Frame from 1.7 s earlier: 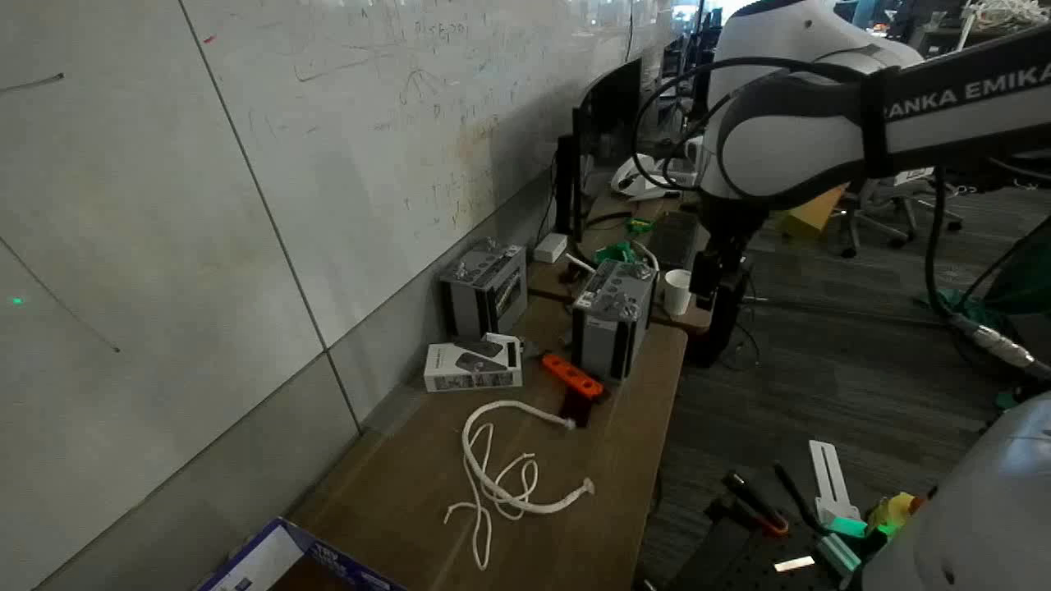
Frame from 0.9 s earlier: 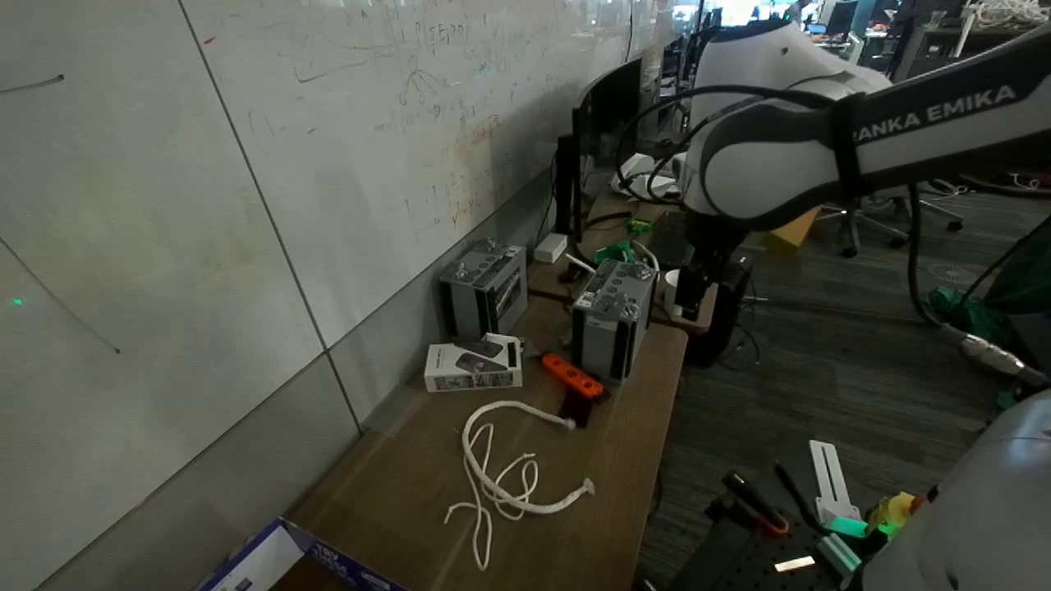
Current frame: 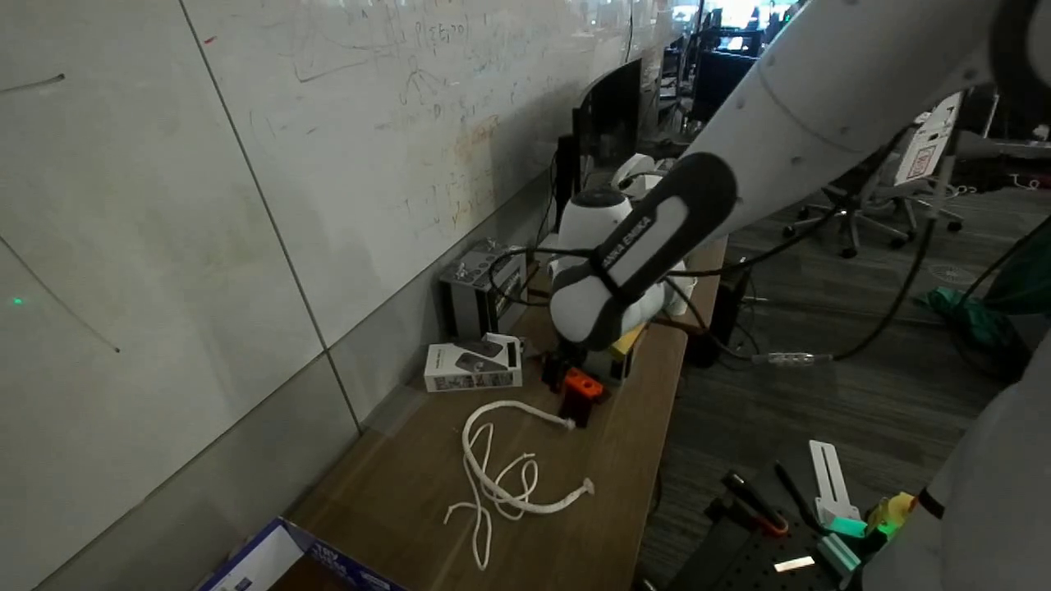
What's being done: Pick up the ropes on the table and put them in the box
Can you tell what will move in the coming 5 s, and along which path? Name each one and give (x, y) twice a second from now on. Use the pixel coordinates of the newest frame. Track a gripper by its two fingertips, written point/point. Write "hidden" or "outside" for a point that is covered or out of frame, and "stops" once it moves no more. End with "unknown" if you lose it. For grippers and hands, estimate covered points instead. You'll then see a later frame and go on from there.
gripper: (578, 360)/(556, 391) (546, 395)/(525, 426) (535, 414)/(517, 445) (516, 433)/(495, 464) (506, 458)/(476, 486) (506, 469)/(472, 496) (504, 475)/(470, 503) (503, 472)/(468, 499) (503, 464)/(470, 493) (504, 466)/(471, 496) (492, 472)/(475, 487)

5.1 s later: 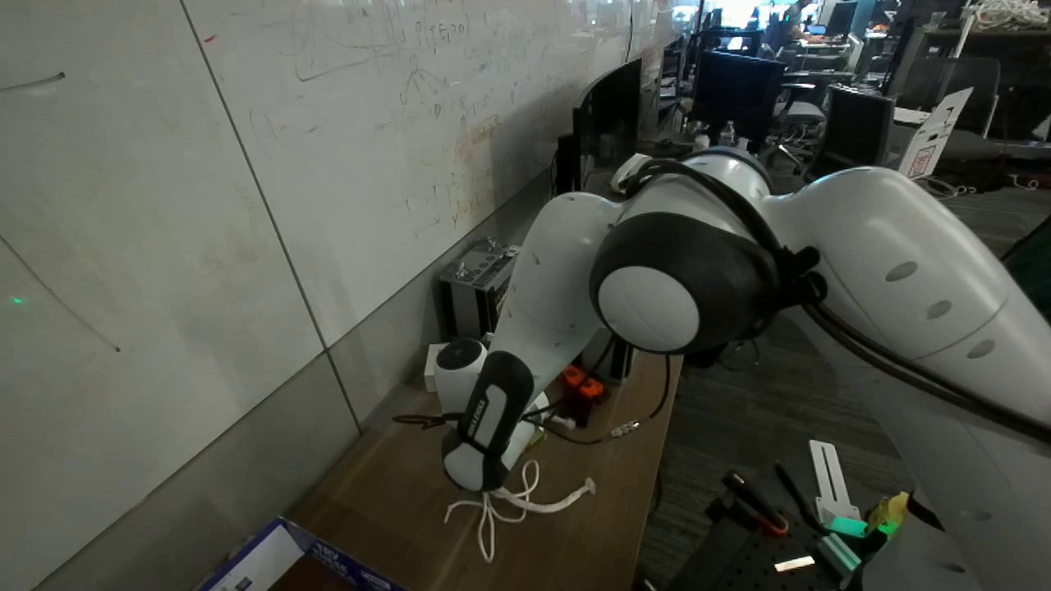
thick white rope: (511, 461) (517, 458) (505, 450) (492, 443) (446, 428) (393, 405) (351, 389) hidden hidden hidden hidden
thin white rope: (494, 496) (497, 492) (491, 479) (482, 467) (440, 463) (398, 467) (361, 461) hidden hidden hidden (411, 581)
gripper: (490, 473)/(476, 485) (491, 473)/(487, 477) (499, 439)/(495, 443) (470, 413)/(465, 417) (424, 369)/(416, 374) (367, 317)/(356, 321) (313, 280)/(300, 281) (252, 265)/(236, 265) (180, 423)/(160, 426) (160, 545)/(141, 551) (234, 492)/(220, 496)

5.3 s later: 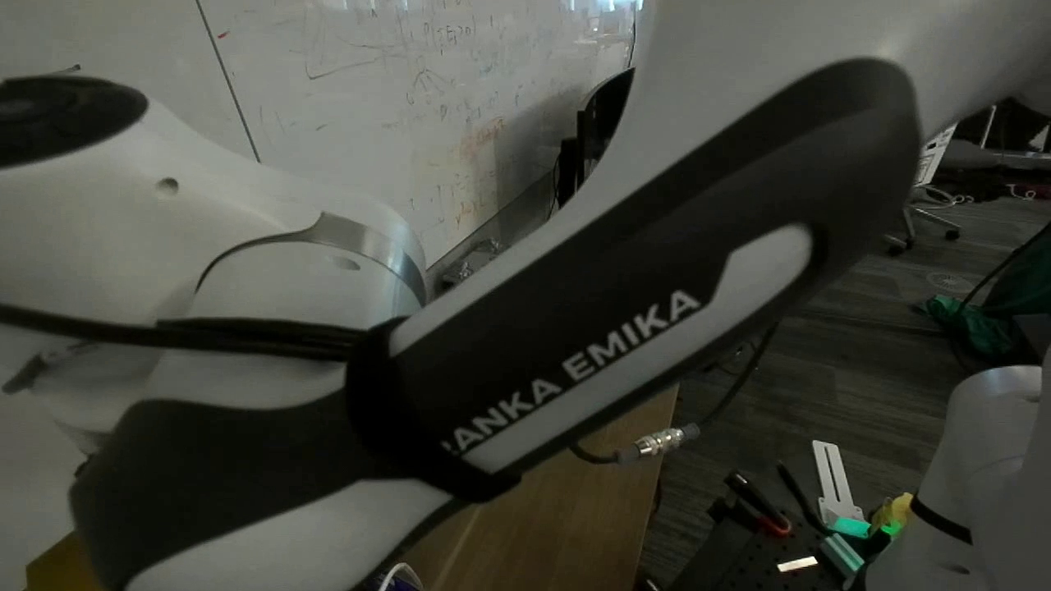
gripper: (241, 509)/(228, 515) outside (269, 553)/outside (359, 462)/(272, 500) (434, 431)/(366, 435) (465, 473)/(410, 456) (465, 551)/(414, 523) (464, 589)/(411, 561) outside/(412, 579) outside/(406, 574) outside/(412, 579)

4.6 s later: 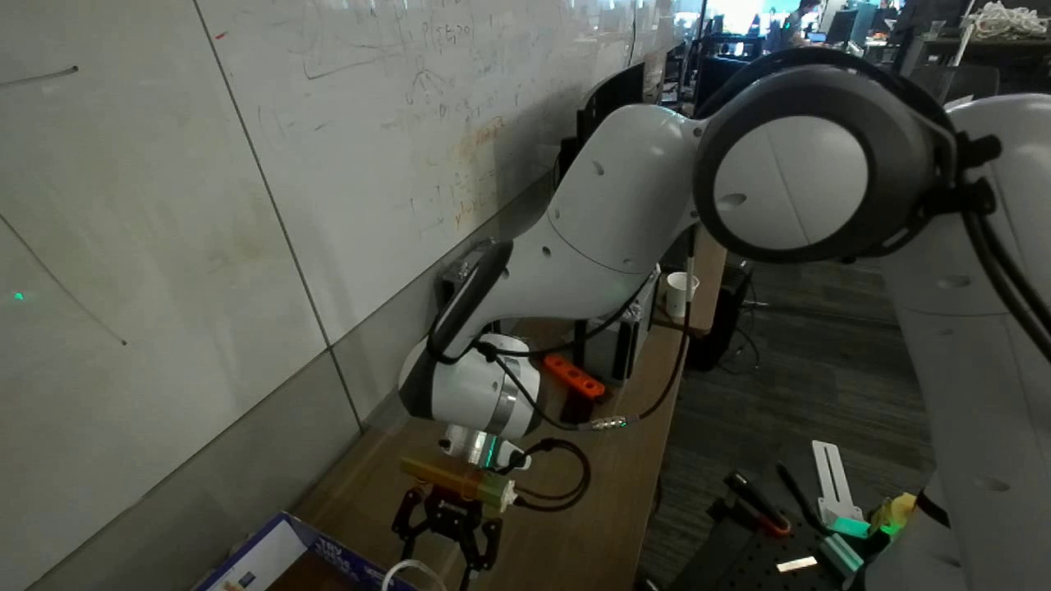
gripper: outside/(406, 573) outside/(415, 581) outside outside outside outside (323, 542)/(312, 546) outside outside (351, 556)/outside (486, 442)/(441, 507)

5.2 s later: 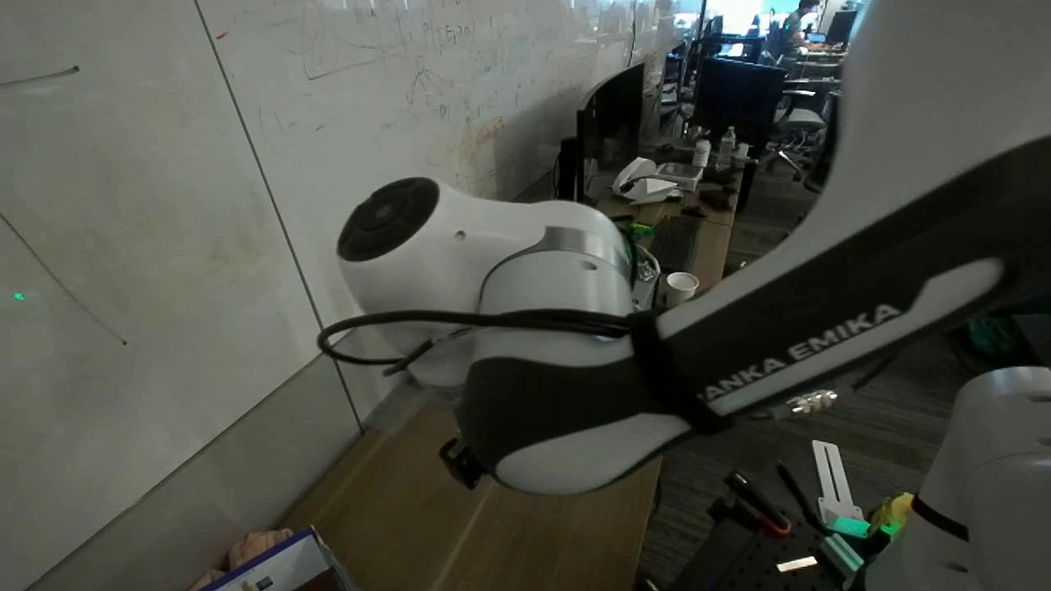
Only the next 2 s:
gripper: (529, 410)/(488, 471) (612, 358)/(565, 407) (704, 308)/(649, 344) (802, 315)/(763, 363) (803, 318)/(773, 372)

